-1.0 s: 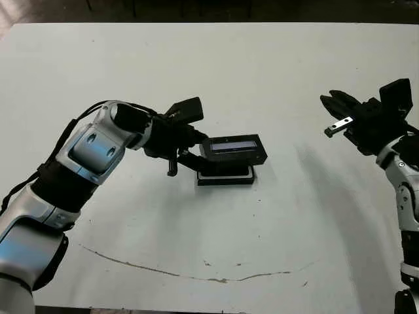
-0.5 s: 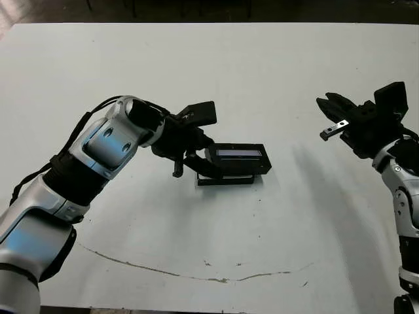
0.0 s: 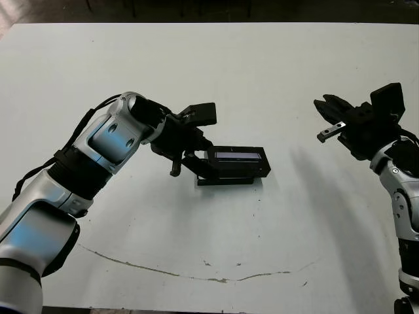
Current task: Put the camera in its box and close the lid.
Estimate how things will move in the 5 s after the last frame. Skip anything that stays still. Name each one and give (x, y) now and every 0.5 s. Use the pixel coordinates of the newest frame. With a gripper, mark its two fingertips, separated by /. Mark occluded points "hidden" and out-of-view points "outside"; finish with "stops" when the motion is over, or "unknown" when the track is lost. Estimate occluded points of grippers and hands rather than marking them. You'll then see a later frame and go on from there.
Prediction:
black box lid: (238, 162) (237, 164) (236, 165) (232, 166) (226, 167) (224, 167) (226, 168) stops
left gripper: (221, 152)/(218, 178) (219, 153)/(216, 179) (218, 154)/(213, 180) (213, 155)/(207, 181) (205, 158)/(202, 185) (201, 160)/(200, 189) (204, 161)/(203, 190) (207, 162)/(205, 190) (199, 160)/(194, 196) (189, 157)/(180, 203) (162, 121)/(167, 166)
right gripper: (314, 101)/(323, 96) (313, 101)/(322, 96) (312, 102)/(322, 96) (311, 103)/(320, 97) (310, 105)/(319, 99) (309, 106)/(318, 100) (307, 107)/(316, 101) (306, 108)/(315, 102) (305, 108)/(314, 102) stops

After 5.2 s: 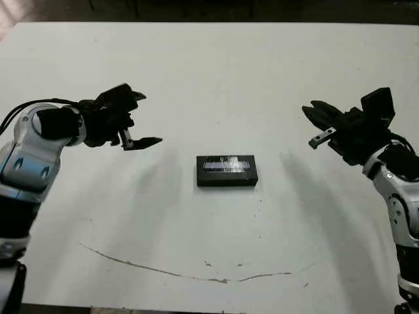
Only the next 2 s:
left gripper: (146, 97)/(163, 139) (195, 78)/(209, 88) (224, 152)/(228, 160) (219, 158)/(225, 162) (182, 108)/(189, 110)

